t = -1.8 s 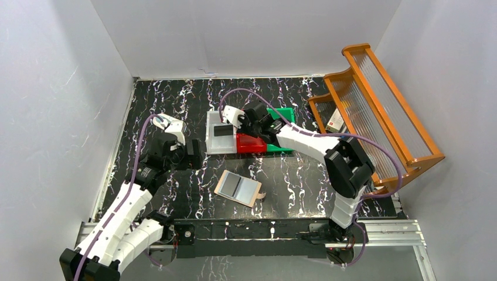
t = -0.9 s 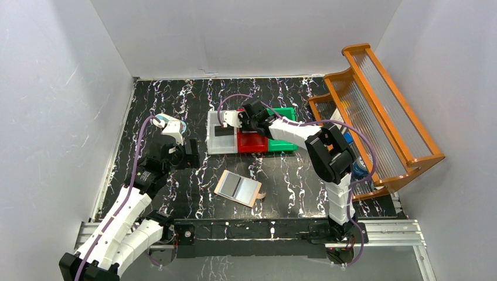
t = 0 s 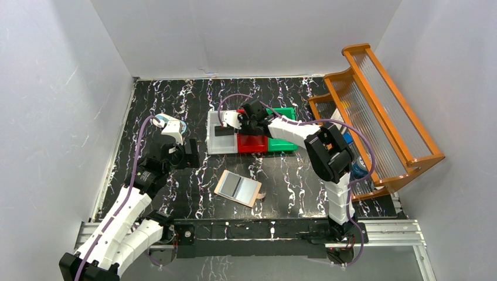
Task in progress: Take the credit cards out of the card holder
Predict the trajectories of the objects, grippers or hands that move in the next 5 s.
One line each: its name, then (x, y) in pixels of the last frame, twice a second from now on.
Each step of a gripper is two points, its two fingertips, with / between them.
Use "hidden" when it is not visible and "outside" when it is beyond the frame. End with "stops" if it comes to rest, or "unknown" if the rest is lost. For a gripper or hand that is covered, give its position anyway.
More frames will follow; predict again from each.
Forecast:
robot's left gripper: (174, 154)/(198, 154) (175, 155)/(199, 155) (175, 155)/(199, 155) (176, 155)/(199, 155) (178, 156)/(202, 157) (211, 167)/(225, 166) (221, 174)/(229, 173) (221, 176)/(229, 175) (225, 180)/(231, 179) (227, 186)/(230, 186) (227, 188)/(230, 188)
robot's right gripper: (249, 130)/(250, 123) (241, 123)/(249, 116) (233, 139)/(245, 138) (231, 144)/(242, 144) (235, 142)/(247, 142) (241, 171)/(249, 175) (229, 181)/(234, 186) (232, 183)/(236, 187) (236, 183)/(240, 187) stops

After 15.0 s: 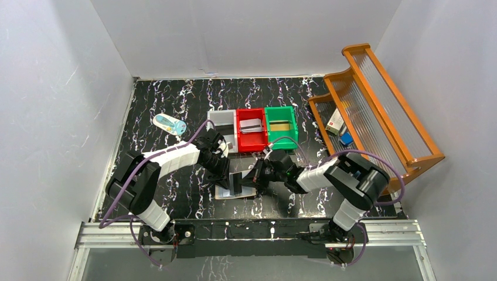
black credit card: (236, 183) (242, 179) (241, 181) (241, 182) (241, 182) (241, 182) (244, 177) (248, 171) (248, 165) (245, 157) (243, 154)
robot's left gripper: (226, 187)/(229, 187) (224, 186)/(228, 186) (232, 175)/(238, 175) (231, 185)/(234, 184) (231, 185)/(234, 185) (231, 185)/(234, 185) (231, 185)/(233, 185) (226, 180)/(236, 180) (218, 158)/(229, 153) (233, 155)/(238, 151) (237, 153)/(238, 151)
robot's right gripper: (240, 182)/(240, 182) (247, 178)/(247, 178) (245, 181)/(245, 181) (246, 181)/(246, 181) (244, 180)/(246, 182) (244, 180)/(245, 180) (249, 177)/(249, 177) (253, 168)/(253, 168) (252, 161)/(252, 161) (250, 153)/(250, 153) (248, 153)/(248, 153)

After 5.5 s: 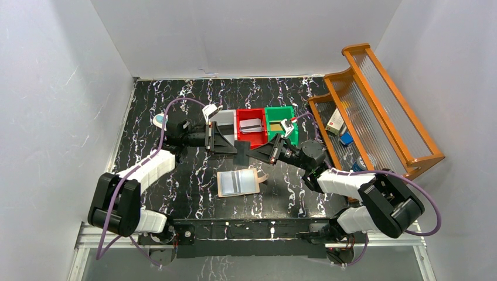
black credit card: (241, 153) (241, 149) (232, 143) (222, 127) stops
robot's left gripper: (238, 152)/(238, 151) (239, 153)/(240, 152) (229, 142)/(229, 142) (217, 127)/(218, 128) (219, 119)/(219, 120) (221, 123)/(221, 124) (221, 125)/(221, 126) (221, 126)/(225, 134) (216, 118)/(230, 127) (190, 146)/(213, 146) (170, 155)/(194, 148)
robot's right gripper: (247, 152)/(247, 152) (246, 152)/(247, 152) (257, 149)/(262, 155) (262, 149)/(269, 156) (264, 149)/(271, 156) (266, 150)/(274, 156) (269, 155)/(276, 162) (269, 155)/(277, 162) (262, 153)/(271, 160) (247, 156)/(259, 161) (228, 175)/(244, 175)

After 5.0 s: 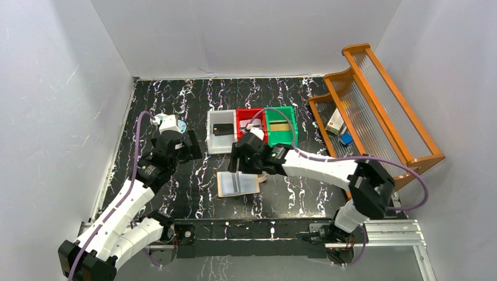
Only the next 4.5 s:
robot's left gripper: (175, 151)/(198, 146) (168, 159)/(191, 153) (167, 163)/(190, 156) (167, 163)/(191, 157) (173, 163)/(197, 158) (176, 164)/(199, 160) (175, 163)/(199, 159) (175, 163)/(198, 159) (185, 164)/(206, 162) (218, 182)/(228, 181)
robot's right gripper: (229, 169)/(245, 170) (223, 179)/(239, 177) (222, 181)/(238, 179) (222, 182)/(238, 180) (223, 180)/(237, 180) (222, 181)/(237, 181) (222, 183)/(237, 182) (223, 183)/(236, 182) stops

